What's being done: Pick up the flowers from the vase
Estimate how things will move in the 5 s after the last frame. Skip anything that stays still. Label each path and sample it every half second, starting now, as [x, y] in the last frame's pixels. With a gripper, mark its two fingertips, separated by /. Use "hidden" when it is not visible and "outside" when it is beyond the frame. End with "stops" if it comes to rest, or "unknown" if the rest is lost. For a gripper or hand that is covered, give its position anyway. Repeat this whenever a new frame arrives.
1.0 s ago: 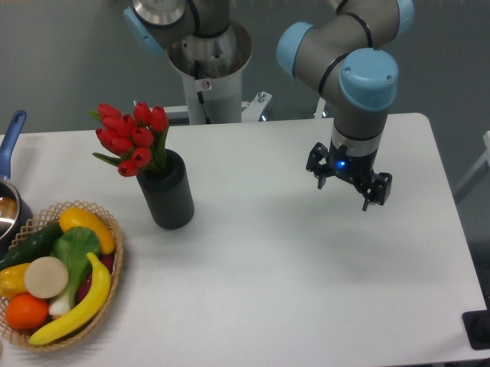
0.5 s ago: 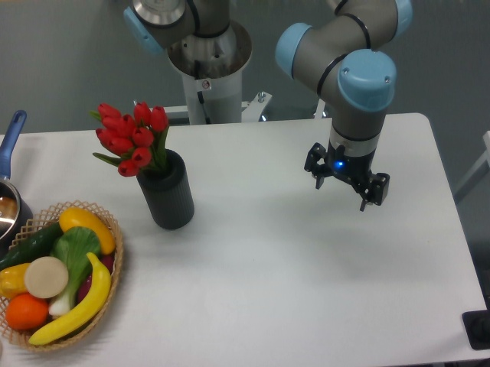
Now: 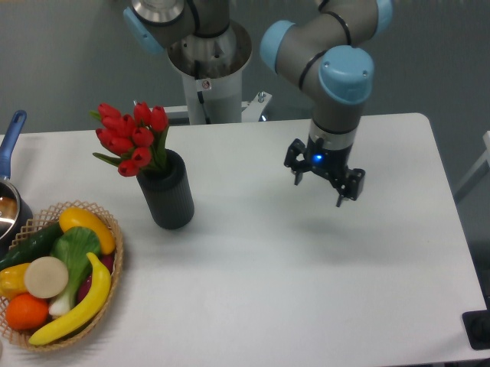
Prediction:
red tulip bouquet: [138, 147] [138, 147] [138, 147] [138, 147] [138, 147] [135, 148] [126, 149] [121, 147] [118, 144] [117, 143] [117, 140]
dark cylindrical vase: [165, 190] [165, 190] [165, 190] [165, 190] [165, 190] [164, 189] [161, 187] [158, 186] [156, 187] [154, 189] [152, 191]
gripper: [338, 202]/[299, 182] [286, 195]/[250, 174] [243, 188]/[210, 166] [212, 181]/[181, 156] [198, 162]/[167, 138] [188, 170]/[159, 144] [174, 176]/[146, 147] [163, 174]/[136, 143] [144, 168]/[123, 142] [129, 157]/[129, 157] [132, 157]/[132, 157]

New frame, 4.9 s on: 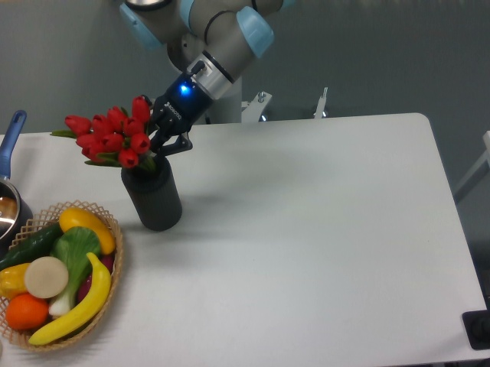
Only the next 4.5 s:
red tulip bouquet: [117, 142] [117, 132] [119, 122] [126, 112] [151, 101] [198, 95] [257, 140] [301, 203] [314, 235] [316, 248]
gripper: [132, 157]/[132, 157] [126, 149]/[126, 149] [123, 139]/[123, 139] [131, 131]/[131, 131] [149, 123]/[149, 123] [198, 112]/[198, 112] [269, 160]/[269, 160] [310, 195]/[310, 195] [330, 230]/[330, 230] [326, 232]/[326, 232]

